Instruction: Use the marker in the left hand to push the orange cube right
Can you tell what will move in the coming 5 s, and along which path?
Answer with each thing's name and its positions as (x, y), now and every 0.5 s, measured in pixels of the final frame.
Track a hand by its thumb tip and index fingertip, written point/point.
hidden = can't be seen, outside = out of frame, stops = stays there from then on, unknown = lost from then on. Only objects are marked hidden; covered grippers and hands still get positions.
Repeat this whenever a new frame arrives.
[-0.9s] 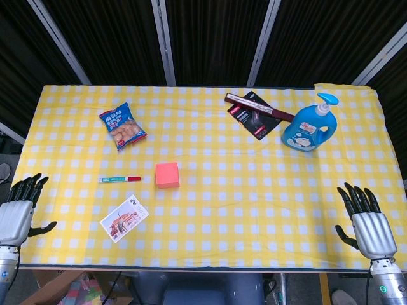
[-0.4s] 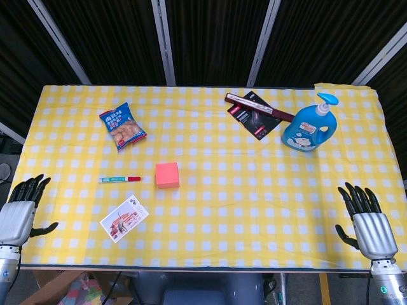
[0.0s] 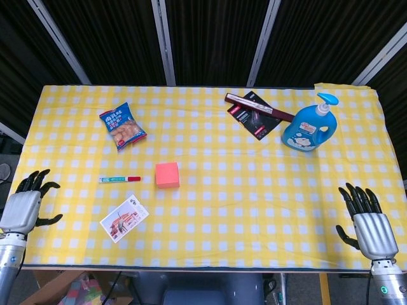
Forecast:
green marker with red cap: (120, 180) (120, 180) (120, 180) (120, 180) (120, 180) (121, 178) (139, 179) (159, 179) (161, 179) (171, 179) (190, 179)
orange cube: (167, 175) (167, 175) (167, 175) (167, 175) (167, 175) (167, 175) (175, 176) (190, 176) (194, 176) (202, 177) (222, 178)
left robot hand: (62, 215)/(60, 187) (81, 189)/(80, 175) (100, 183)/(100, 173) (110, 184)/(111, 176) (112, 183)/(112, 178) (112, 181)/(112, 176) (132, 182)/(132, 176) (151, 182)/(151, 176) (153, 182)/(153, 176) (163, 182)/(163, 176) (182, 181)/(182, 175)

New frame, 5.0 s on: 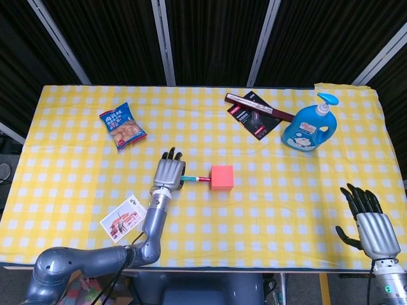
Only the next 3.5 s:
green marker with red cap: (190, 179) (189, 179) (191, 177) (207, 180) (205, 180) (188, 177) (151, 177) (130, 180)
orange cube: (222, 178) (225, 179) (225, 179) (241, 183) (245, 183) stops
left robot hand: (182, 181)/(182, 175) (181, 180)/(181, 175) (183, 180)/(184, 174) (199, 183)/(200, 177) (197, 182)/(197, 176) (179, 180)/(180, 174) (142, 179)/(142, 174) (121, 182)/(121, 177)

